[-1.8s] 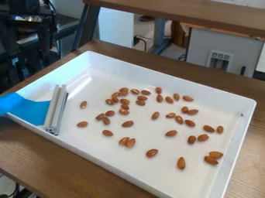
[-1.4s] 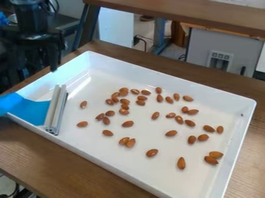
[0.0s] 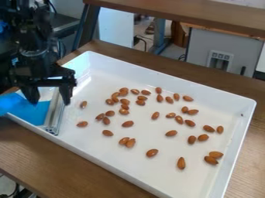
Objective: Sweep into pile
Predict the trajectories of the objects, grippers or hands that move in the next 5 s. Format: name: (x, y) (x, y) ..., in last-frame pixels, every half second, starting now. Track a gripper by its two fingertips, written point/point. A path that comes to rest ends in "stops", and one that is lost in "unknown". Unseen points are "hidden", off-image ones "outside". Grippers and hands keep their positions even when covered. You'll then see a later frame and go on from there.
silver metal bar: (56, 110) (56, 110) (66, 112) (90, 115) (133, 117) (174, 121) (165, 103) (156, 85) (137, 118) (132, 151) (141, 150)
brown almonds: (152, 118) (152, 118) (152, 118) (154, 118) (164, 118) (181, 120) (187, 120) (193, 120) (195, 120) (195, 120) (192, 113)
black robot gripper: (34, 104)/(67, 105) (39, 111)/(64, 111) (55, 113)/(74, 114) (82, 115)/(99, 115) (125, 119)/(142, 119) (166, 121)/(183, 120) (156, 106)/(174, 104) (146, 91)/(165, 87) (126, 121)/(144, 115) (122, 153)/(139, 146) (134, 154)/(148, 145)

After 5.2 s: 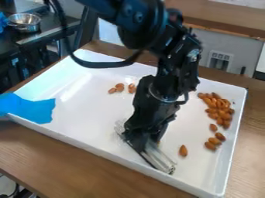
silver metal bar: (145, 148) (180, 131) (195, 111) (168, 73) (117, 58) (84, 61) (83, 72) (88, 83) (99, 85) (123, 89) (148, 96)
brown almonds: (190, 110) (193, 104) (194, 98) (192, 99) (192, 100) (192, 100) (192, 100) (192, 100) (193, 100) (195, 101) (200, 103)
black robot gripper: (139, 151)/(152, 143) (175, 135)/(187, 126) (191, 115)/(200, 106) (161, 76)/(174, 69) (108, 61)/(125, 59) (76, 61)/(92, 65) (76, 71)/(90, 76) (81, 80)/(94, 86) (93, 83)/(105, 89) (116, 88)/(129, 93) (140, 95)/(154, 100)

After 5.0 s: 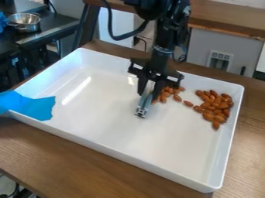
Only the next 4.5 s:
silver metal bar: (148, 96) (182, 102) (182, 92) (140, 73) (99, 65) (121, 81) (145, 91) (162, 94) (170, 91) (117, 76)
brown almonds: (200, 103) (210, 106) (213, 108) stops
black robot gripper: (140, 95)/(154, 100) (173, 103)/(188, 107) (173, 93)/(189, 97) (134, 74)/(149, 76) (92, 64)/(106, 67) (114, 82)/(128, 85) (138, 92)/(152, 95) (154, 95)/(170, 98) (163, 93)/(178, 95) (109, 77)/(125, 79)

